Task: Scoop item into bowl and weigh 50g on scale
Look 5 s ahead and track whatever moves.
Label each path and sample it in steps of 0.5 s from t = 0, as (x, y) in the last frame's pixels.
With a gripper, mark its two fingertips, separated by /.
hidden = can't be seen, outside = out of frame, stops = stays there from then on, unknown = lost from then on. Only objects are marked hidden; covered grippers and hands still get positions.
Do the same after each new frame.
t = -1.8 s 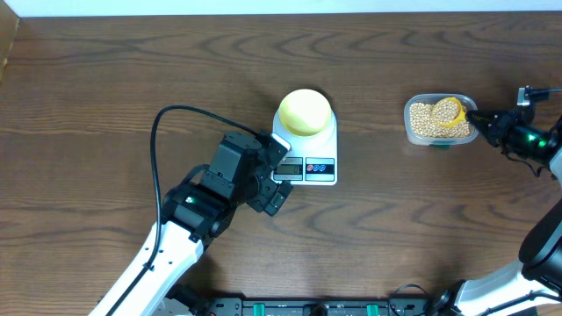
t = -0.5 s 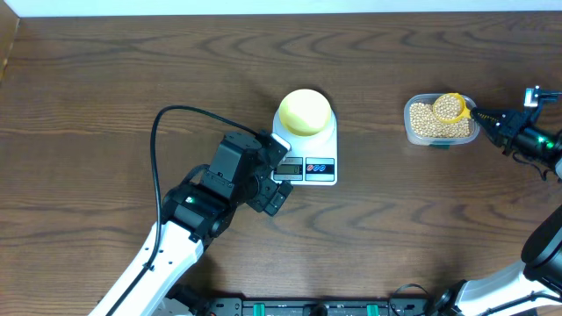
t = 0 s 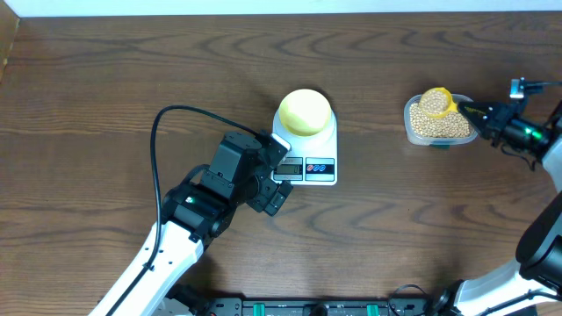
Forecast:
yellow measuring scoop: (448, 105) (415, 93) (382, 90) (351, 90) (331, 94) (324, 96) stops
robot's right gripper: (459, 106)/(459, 106) (425, 92)/(425, 92) (391, 87)/(391, 87) (357, 87)/(357, 87) (333, 92)/(333, 92) (331, 92)/(331, 92) (325, 94)/(325, 94) stops

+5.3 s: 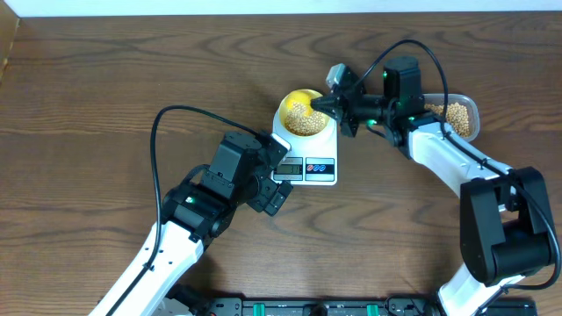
yellow measuring scoop: (309, 103) (309, 103) (308, 102) (315, 93) (332, 75) (364, 68) (391, 69) (408, 70) (413, 72) (420, 75) (423, 76)
robot's right gripper: (312, 104)/(312, 104) (311, 104)/(311, 104) (311, 104)/(311, 104) (311, 94)/(311, 94) (334, 70)/(334, 70) (373, 64)/(373, 64) (404, 65)/(404, 65) (424, 66)/(424, 66) (425, 68)/(425, 68) (433, 71)/(433, 71) (437, 73)/(437, 73)

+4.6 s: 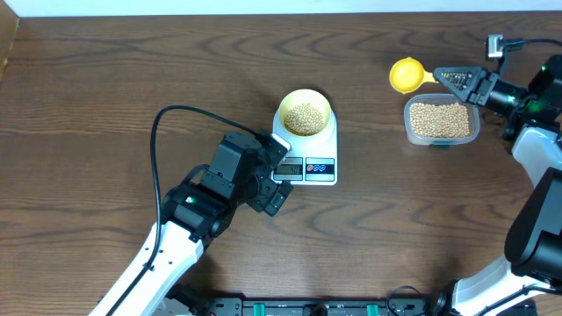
yellow measuring scoop: (421, 76) (423, 76) (439, 75) (464, 71) (472, 66) (473, 60) (468, 82) (459, 107) (451, 120) (452, 123) (446, 122)
robot's right gripper: (435, 72)/(435, 72) (437, 73)/(437, 73) (440, 70)/(440, 70) (491, 71)/(491, 71) (487, 63)/(487, 63) (484, 58)/(484, 58) (478, 72)/(478, 72) (467, 100)/(467, 100) (454, 115)/(454, 115) (458, 119)/(458, 119) (448, 116)/(448, 116)

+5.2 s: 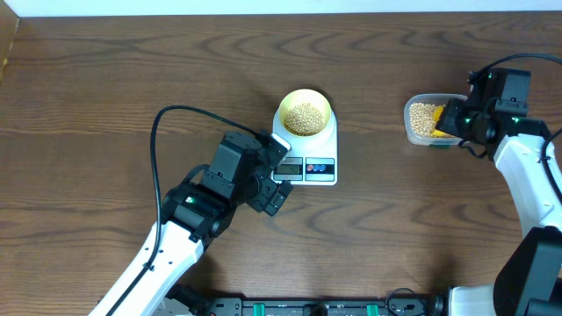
yellow measuring scoop: (443, 121) (438, 119) (436, 118) (437, 118) (451, 114) (465, 111) (454, 97) (421, 82) (382, 78) (352, 82) (333, 87)
robot's right gripper: (444, 116)/(444, 116) (438, 114)/(438, 114) (435, 117)/(435, 117) (438, 118)/(438, 118) (460, 113)/(460, 113) (475, 111)/(475, 111) (464, 99)/(464, 99) (429, 82)/(429, 82) (391, 76)/(391, 76) (356, 82)/(356, 82) (341, 86)/(341, 86)

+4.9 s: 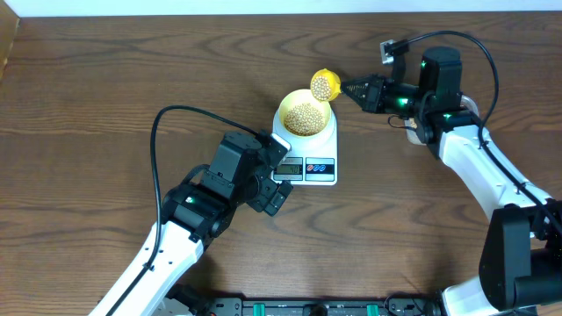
yellow measuring scoop: (335, 86) (325, 89) (322, 90) (322, 89) (322, 88) (322, 88) (322, 89) (322, 89) (328, 85) (369, 74) (403, 80)
robot's right gripper: (342, 86)/(342, 86) (331, 90)/(331, 90) (329, 91)/(329, 91) (329, 90)/(329, 90) (329, 89)/(329, 89) (329, 88)/(329, 88) (329, 88)/(329, 88) (329, 88)/(329, 88) (332, 84)/(332, 84) (383, 70)/(383, 70) (425, 66)/(425, 66)

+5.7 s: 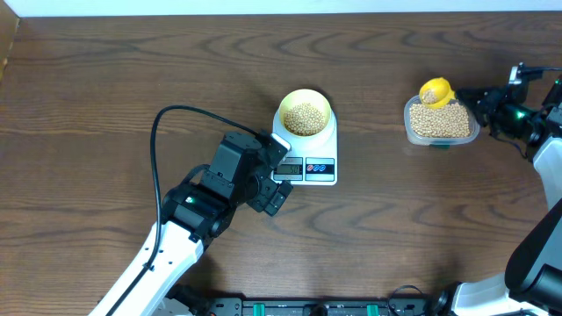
yellow measuring scoop: (446, 94) (447, 102) (451, 101) (454, 97) (454, 104) (455, 111) (455, 117) (458, 120) (460, 123) stops
robot's right gripper: (457, 92)/(457, 92) (455, 101)/(455, 101) (456, 102)/(456, 102) (456, 103)/(456, 103) (454, 107)/(454, 107) (451, 106)/(451, 106) (466, 115)/(466, 115) (463, 106)/(478, 124) (464, 105)/(487, 130) (471, 108)/(495, 131) (484, 111)/(517, 131)

